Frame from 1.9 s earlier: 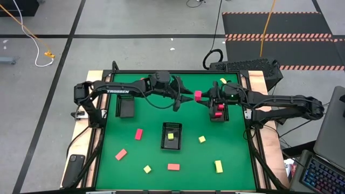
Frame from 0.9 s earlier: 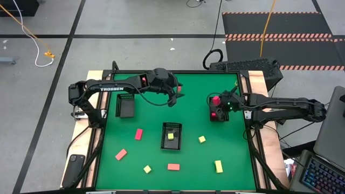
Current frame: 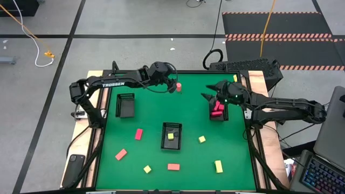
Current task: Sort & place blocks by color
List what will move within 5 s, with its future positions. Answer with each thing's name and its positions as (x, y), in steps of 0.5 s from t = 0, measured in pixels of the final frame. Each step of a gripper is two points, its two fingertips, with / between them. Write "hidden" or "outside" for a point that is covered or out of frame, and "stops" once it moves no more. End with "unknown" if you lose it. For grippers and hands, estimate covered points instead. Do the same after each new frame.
salmon cylinder block: (178, 87) hidden hidden hidden hidden (178, 87) hidden hidden hidden (211, 77) (212, 79)
robot's left gripper: (172, 72)/(177, 79) (179, 75)/(185, 81) (178, 79)/(184, 85) (175, 80)/(181, 85) (176, 81)/(182, 87) (178, 81)/(183, 87) (177, 81)/(183, 87) (175, 81)/(180, 87) (176, 83)/(178, 84) (175, 85)/(176, 86) (181, 83)/(182, 85)
robot's right gripper: (202, 92)/(206, 86) (203, 83)/(209, 76) (203, 81)/(209, 73) (204, 79)/(209, 72) (204, 79)/(209, 72) (204, 79)/(209, 72) (204, 79)/(209, 72) (204, 79)/(209, 72) (204, 79)/(209, 72) (204, 80)/(210, 72) (208, 81)/(215, 75)

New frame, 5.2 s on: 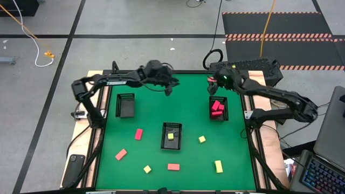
salmon cylinder block: (212, 80) (212, 81) (212, 81) hidden hidden (210, 80) (207, 81) (200, 83) (194, 85) (185, 92) (178, 96)
robot's left gripper: (179, 81)/(180, 84) (170, 82)/(170, 87) (171, 86)/(171, 91) (171, 86)/(171, 92) (171, 87)/(171, 92) (171, 87)/(171, 92) (171, 87)/(171, 92) (171, 87)/(171, 92) (172, 87)/(172, 93) (176, 90)/(175, 97) (176, 89)/(177, 99)
robot's right gripper: (207, 81)/(214, 74) (209, 84)/(213, 76) (212, 86)/(215, 78) (210, 84)/(212, 78) (212, 86)/(213, 84) (212, 88)/(213, 85) (212, 89)/(214, 84) (213, 88)/(214, 85) (204, 85)/(205, 81) (182, 96)/(183, 91) (177, 98)/(177, 94)

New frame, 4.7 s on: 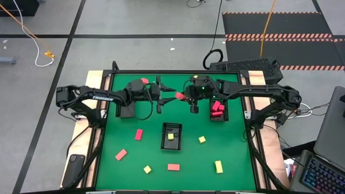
salmon cylinder block: (181, 96) (176, 96) (166, 94) (155, 92) (147, 90) hidden hidden (127, 106) (125, 106) (130, 105) (128, 105)
robot's left gripper: (176, 91)/(176, 98) (176, 88)/(177, 100) (177, 91)/(177, 96) (172, 89)/(173, 93) (144, 90)/(147, 93) (127, 98)/(131, 99) (123, 95)/(133, 99) (130, 77)/(138, 80) (140, 77)/(146, 81) (142, 76)/(146, 80) (140, 76)/(144, 82)
robot's right gripper: (181, 98)/(181, 94) (175, 99)/(175, 94) (173, 99)/(174, 94) (175, 100)/(177, 89) (179, 91)/(184, 80) (180, 88)/(186, 77) (181, 87)/(187, 75) (181, 87)/(187, 75) (181, 86)/(187, 75) (182, 88)/(188, 77) (182, 90)/(187, 79)

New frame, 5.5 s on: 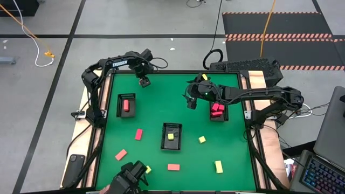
salmon triangular block: (143, 81) (143, 81) hidden hidden (129, 91) (127, 99) (126, 105) hidden (129, 112) stops
robot's left gripper: (143, 78)/(145, 83) (143, 79)/(145, 85) (144, 82)/(145, 85) (139, 82)/(140, 85) (128, 91)/(131, 95) (124, 100)/(127, 105) (120, 102)/(126, 111) (120, 119)/(127, 127) (124, 141)/(131, 148) (121, 151)/(127, 158) (118, 152)/(123, 157)
robot's right gripper: (182, 94)/(187, 82) (183, 94)/(187, 83) (183, 94)/(187, 83) (183, 94)/(187, 83) (185, 93)/(190, 81) (187, 93)/(192, 81) (187, 93)/(192, 81) (188, 94)/(193, 82) stops

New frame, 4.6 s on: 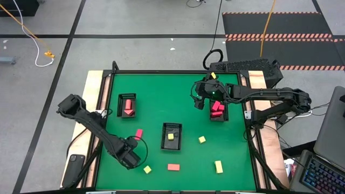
salmon rectangular block: hidden hidden hidden (120, 146) (124, 115) (124, 106) stops
robot's left gripper: (121, 152)/(126, 159) (118, 152)/(122, 157) (119, 152)/(123, 156) (123, 144)/(126, 147) (127, 110)/(130, 112) (124, 101)/(133, 105) (132, 109)/(140, 113) (136, 128)/(143, 131) (137, 133)/(143, 137) (137, 132)/(143, 137) (137, 128)/(141, 131)

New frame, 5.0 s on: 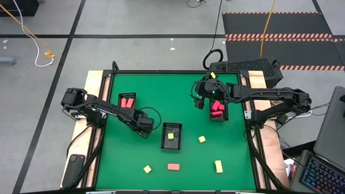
pink rectangular block: hidden hidden (165, 111) (175, 109) (181, 108) (190, 102) (206, 100) (214, 104) (214, 106) hidden hidden
robot's left gripper: (137, 128)/(141, 131) (144, 128)/(146, 129) (166, 112)/(167, 114) (176, 109)/(177, 111) (182, 109)/(182, 111) (182, 104)/(183, 112) (174, 89)/(177, 100) (173, 90)/(175, 99) (172, 90)/(175, 99) (172, 90)/(175, 99) (169, 106)/(170, 115)
robot's right gripper: (190, 94)/(195, 83) (190, 94)/(194, 82) (187, 96)/(192, 85) (181, 108)/(182, 96) (181, 109)/(182, 99) (183, 105)/(183, 103) (206, 101)/(207, 100) (213, 106)/(214, 105) (211, 108)/(216, 103) (211, 109)/(215, 105) (204, 119)/(206, 113)

